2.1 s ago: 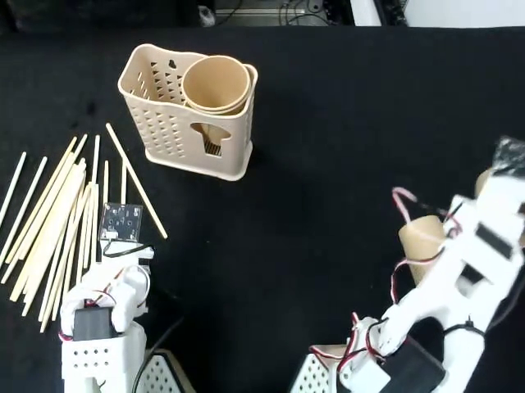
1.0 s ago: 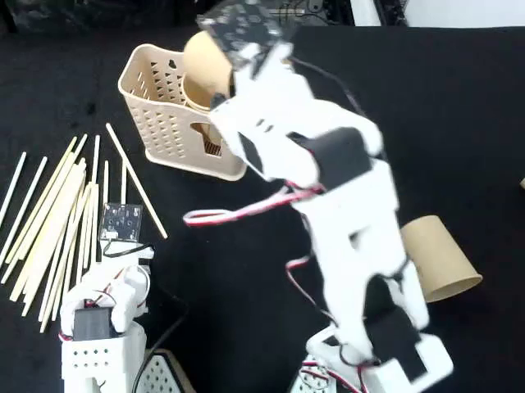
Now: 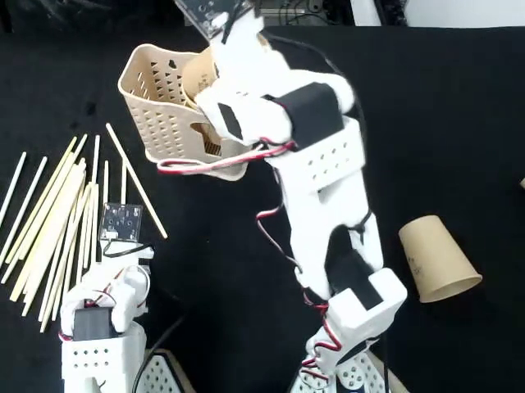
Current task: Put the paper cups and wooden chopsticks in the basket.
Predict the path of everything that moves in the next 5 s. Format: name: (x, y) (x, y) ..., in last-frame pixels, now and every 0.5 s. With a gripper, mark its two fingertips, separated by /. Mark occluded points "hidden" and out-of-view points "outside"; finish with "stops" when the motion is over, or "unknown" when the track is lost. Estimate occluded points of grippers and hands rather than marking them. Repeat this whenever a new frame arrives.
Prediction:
brown paper cup: (226, 71) (228, 70) (231, 69) (231, 69) (226, 62) (212, 79) (215, 93) stops
brown paper cup: (438, 260) (438, 260) (438, 260) (438, 260) (438, 260) (438, 260) (438, 260) (438, 260) (438, 260) (437, 259) (419, 244)
right gripper: (223, 91)/(235, 85) (267, 80)/(280, 77) (311, 70)/(324, 69) (305, 84)/(317, 84) (275, 86)/(285, 84) (271, 82)/(281, 79) (297, 77)/(308, 74) (343, 152)/(362, 142) (390, 227)/(415, 211) (427, 283)/(453, 263) (426, 259)/(436, 252)

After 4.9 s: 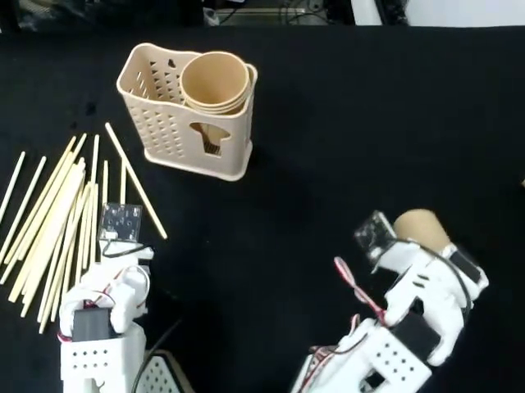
brown paper cup: (430, 251) (374, 218) (294, 135) (234, 69) (218, 72) (208, 69) (214, 88) stops
right gripper: (435, 264)/(445, 255) (389, 242)/(397, 238) (317, 136)/(325, 132) (258, 56)/(266, 52) (248, 69)/(255, 66) (230, 57)/(242, 52) (276, 62)/(290, 59) outside outside outside outside

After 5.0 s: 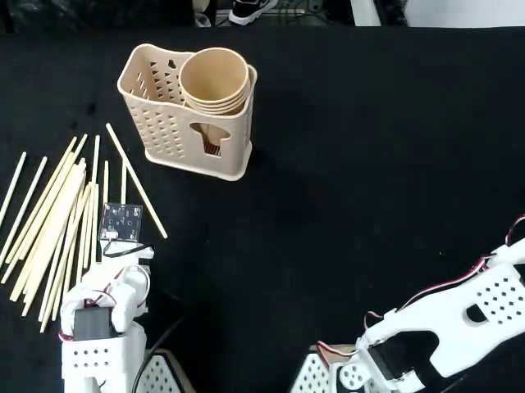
brown paper cup: hidden hidden (501, 152) (367, 84) (265, 67) (210, 53) (220, 47) (225, 46) (224, 54) (224, 56) (217, 68)
right gripper: outside outside (509, 161)/(515, 166) (379, 103)/(387, 101) (282, 89)/(289, 84) (229, 76)/(235, 70) (236, 71)/(242, 65) (233, 75)/(244, 64) (220, 89)/(241, 69) (207, 96)/(240, 69) (159, 85)/(220, 59)

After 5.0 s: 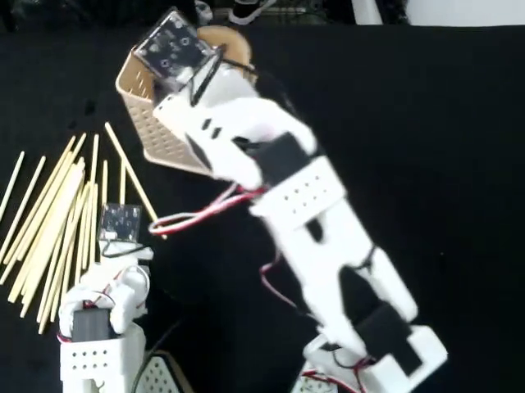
brown paper cup: (215, 93) (215, 93) (215, 93) (214, 98) (214, 103) (232, 105) (269, 122) (285, 129) stops
brown paper cup: (214, 88) (214, 88) (214, 88) (214, 93) (213, 98) (232, 101) (270, 118) (285, 124) stops
brown paper cup: (217, 68) (213, 82) (213, 82) (213, 88) (213, 93) (232, 96) (271, 113) (286, 120) stops
stack of brown paper cups: (216, 97) (216, 97) (216, 97) (215, 102) (214, 107) (231, 110) (269, 127) (284, 134) stops
beige plastic basket: (189, 112) (189, 112) (189, 112) (186, 117) (184, 122) (201, 121) (237, 138) (251, 145) stops
right gripper: (159, 85)/(220, 59) (171, 56)/(236, 47) (231, 75)/(264, 70) (231, 85)/(257, 80) (232, 95)/(250, 91) (251, 99)/(265, 95) (286, 112)/(304, 110) (304, 103)/(325, 100) (324, 130)/(346, 124) (337, 177)/(356, 172) (339, 216)/(354, 212)

